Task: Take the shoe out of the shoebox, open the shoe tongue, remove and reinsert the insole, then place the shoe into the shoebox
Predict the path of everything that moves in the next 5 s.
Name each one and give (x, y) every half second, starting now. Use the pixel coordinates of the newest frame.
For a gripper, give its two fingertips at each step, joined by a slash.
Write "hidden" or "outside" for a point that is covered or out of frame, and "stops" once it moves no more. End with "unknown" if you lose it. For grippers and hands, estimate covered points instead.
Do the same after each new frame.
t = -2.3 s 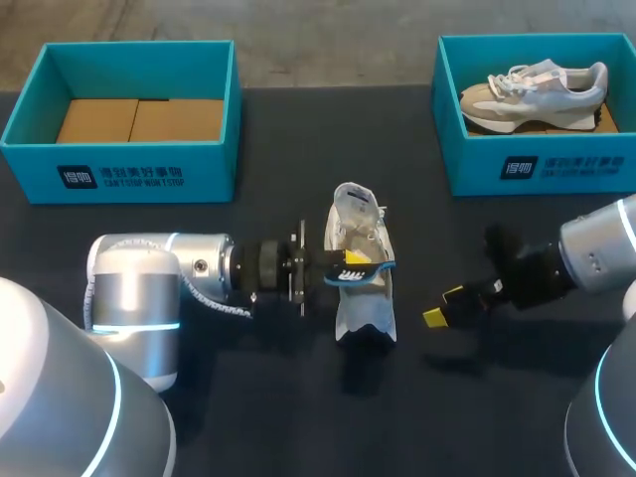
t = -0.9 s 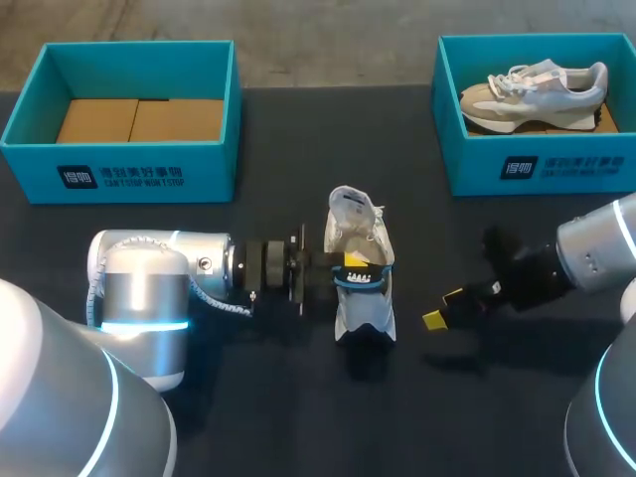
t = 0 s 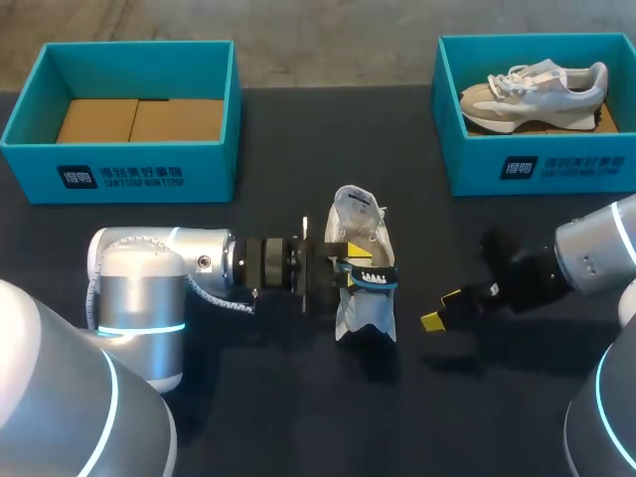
black and blue insole: (366, 277) (366, 275) (367, 275) (368, 277) (367, 275) (366, 270) (365, 265) stops
robot's left gripper: (371, 258)/(371, 272) (367, 266)/(367, 270) (369, 267)/(368, 271) (369, 268)/(368, 272) (373, 254)/(372, 274) (370, 269)/(370, 273) (370, 268)/(370, 271) (374, 260)/(373, 273) (373, 273)/(373, 277) (374, 271)/(373, 274) (378, 259)/(376, 275)
robot's right gripper: (425, 325)/(443, 306) (423, 323)/(441, 303) (410, 314)/(426, 290) (406, 303)/(422, 278) (405, 304)/(423, 279) (407, 306)/(425, 282) (412, 311)/(430, 286) (412, 308)/(430, 283) (411, 311)/(429, 286) (408, 302)/(424, 275) (405, 295)/(421, 267)

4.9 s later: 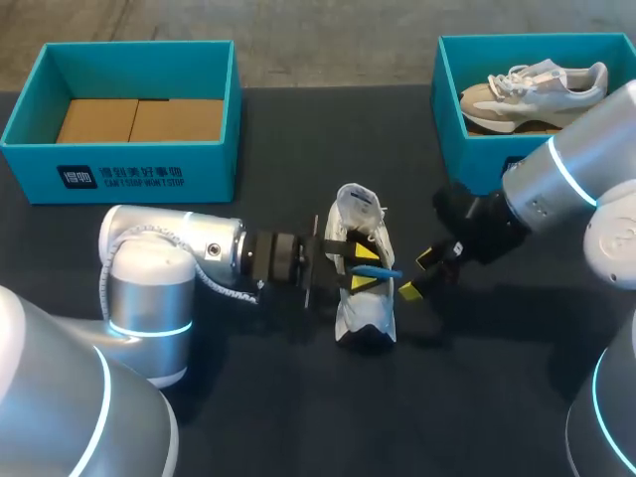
robot's left gripper: (377, 260)/(376, 276) (377, 270)/(377, 273) (376, 272)/(376, 275) (379, 258)/(377, 273) (375, 271)/(374, 275) (375, 266)/(374, 273) (378, 266)/(376, 274) (372, 276)/(372, 279) (378, 258)/(372, 281) (376, 269)/(374, 277) (370, 281)/(369, 284)
robot's right gripper: (405, 295)/(420, 267) (406, 295)/(422, 268) (409, 294)/(426, 266) (410, 294)/(427, 266) (412, 294)/(429, 266) (414, 294)/(431, 266) stops

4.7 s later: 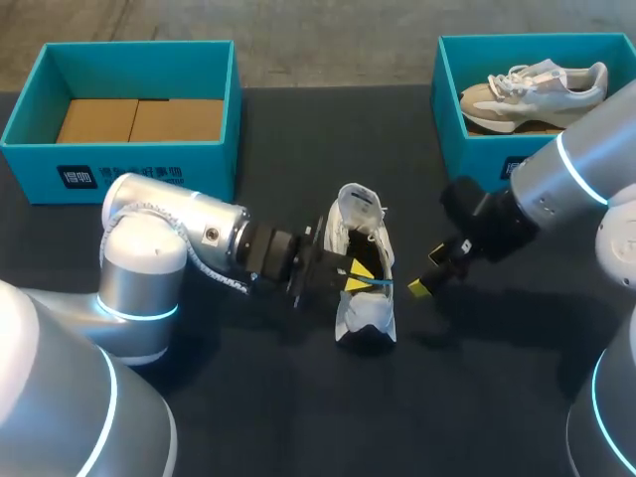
robot's left gripper: (372, 279)/(372, 282) (369, 278)/(368, 281) (374, 258)/(367, 279) (366, 271)/(362, 283) (361, 281)/(361, 283) (366, 249)/(351, 289) (350, 259)/(347, 264) (340, 253)/(340, 254) (333, 251)/(333, 251) (334, 249)/(333, 250) (342, 247)/(342, 247)
robot's right gripper: (415, 291)/(433, 263) (416, 292)/(435, 263) (417, 291)/(436, 262) (415, 291)/(434, 261) (414, 293)/(434, 264) (415, 293)/(435, 263) (416, 292)/(437, 263) (418, 294)/(439, 265) (428, 282)/(451, 254) (436, 275)/(458, 247) (457, 261)/(481, 235)

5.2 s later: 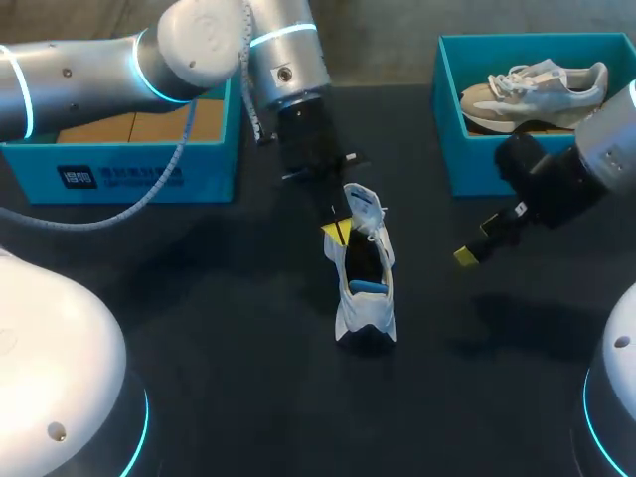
robot's left gripper: (344, 243)/(343, 244) (349, 243)/(348, 243) (340, 228)/(340, 228) (345, 229)/(344, 229) (360, 248)/(359, 248) (361, 270)/(361, 270) (363, 284)/(363, 284) (364, 299)/(363, 299) (368, 293)/(367, 293) (365, 308)/(364, 308) (370, 313)/(369, 313)
robot's right gripper: (461, 260)/(484, 234) (464, 252)/(490, 229) (464, 251)/(489, 228) (463, 251)/(489, 228) (495, 245)/(522, 219) (516, 243)/(544, 215) stops

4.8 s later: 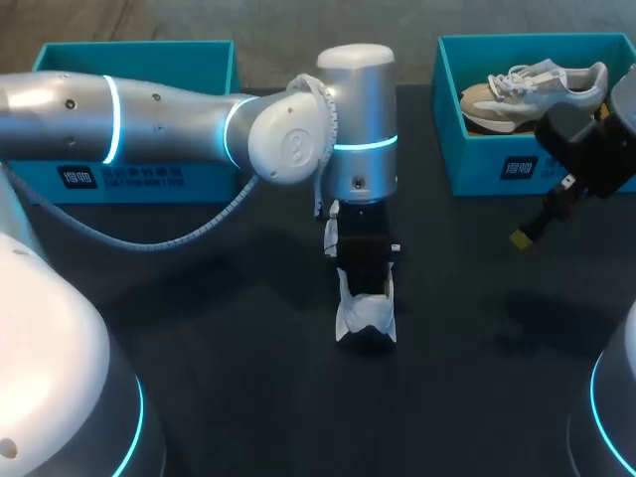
robot's left gripper: (369, 316)/(368, 316) (369, 310)/(368, 310) (369, 323)/(368, 323) (366, 318)/(365, 318) (361, 302)/(360, 302) (362, 282)/(361, 282) (362, 266)/(362, 266) (364, 263)/(364, 263) (364, 254)/(363, 254) (369, 253)/(356, 253) (387, 252)/(343, 254)

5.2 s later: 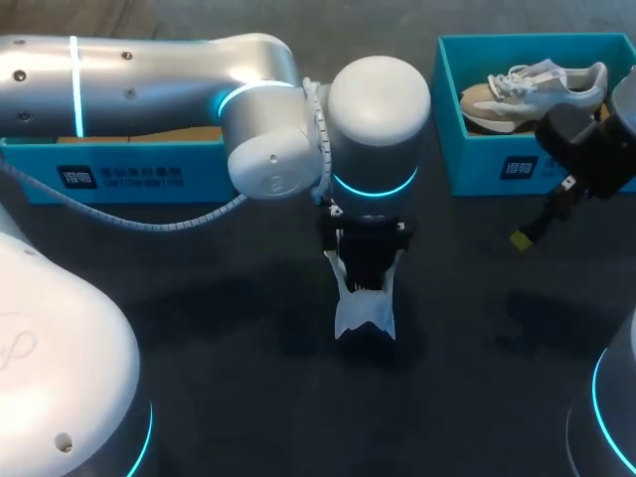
robot's left gripper: (389, 249)/(338, 250) (388, 235)/(335, 237) (387, 217)/(334, 218) (372, 189)/(319, 190) (372, 187)/(342, 187) (377, 200)/(353, 201) (378, 221)/(354, 222) (373, 208)/(352, 209) (380, 218)/(359, 217) (369, 232)/(350, 230) (373, 237)/(352, 235)

